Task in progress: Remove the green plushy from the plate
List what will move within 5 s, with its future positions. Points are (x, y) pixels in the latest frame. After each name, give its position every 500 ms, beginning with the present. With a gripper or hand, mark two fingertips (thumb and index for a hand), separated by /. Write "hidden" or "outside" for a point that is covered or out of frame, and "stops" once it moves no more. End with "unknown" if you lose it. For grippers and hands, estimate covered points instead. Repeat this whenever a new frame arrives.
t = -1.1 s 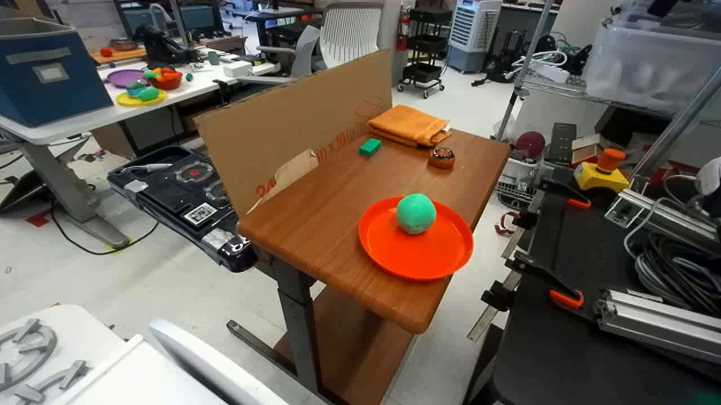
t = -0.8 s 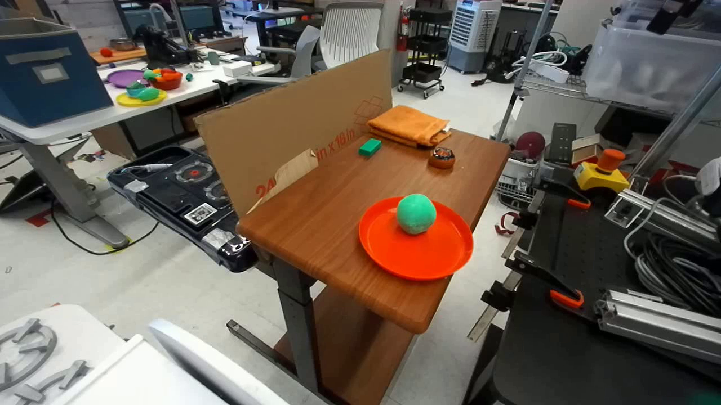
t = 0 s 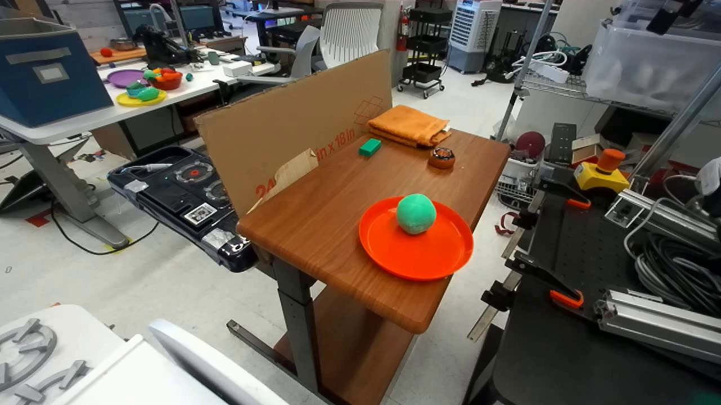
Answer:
human hand: outside outside outside outside (708, 120)/(694, 135) (712, 113)/(696, 129) (707, 126)/(696, 137) (707, 148)/(694, 156) outside outside (711, 113)/(695, 126)
gripper: (680, 16)/(656, 31) (680, 16)/(656, 31) (666, 16)/(643, 31) (612, 28)/(591, 46) (556, 46)/(536, 70) (521, 72)/(507, 102) (486, 99)/(479, 136) (455, 130)/(442, 166) (431, 174)/(415, 214) (417, 198)/(403, 231) (413, 211)/(407, 223)

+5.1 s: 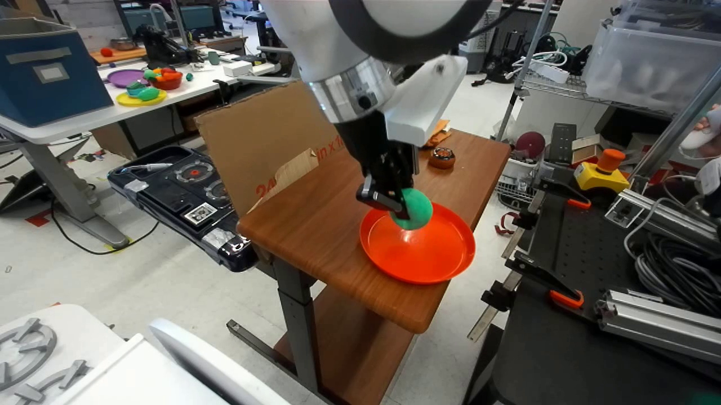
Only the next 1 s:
green plush ball: (411, 209) (372, 144) (358, 149)
human hand: (711, 113)/(695, 126) (640, 138)/(626, 148) (641, 175)/(629, 182)
gripper: (410, 207)/(404, 218) (373, 143)/(366, 150) (358, 145)/(350, 151)

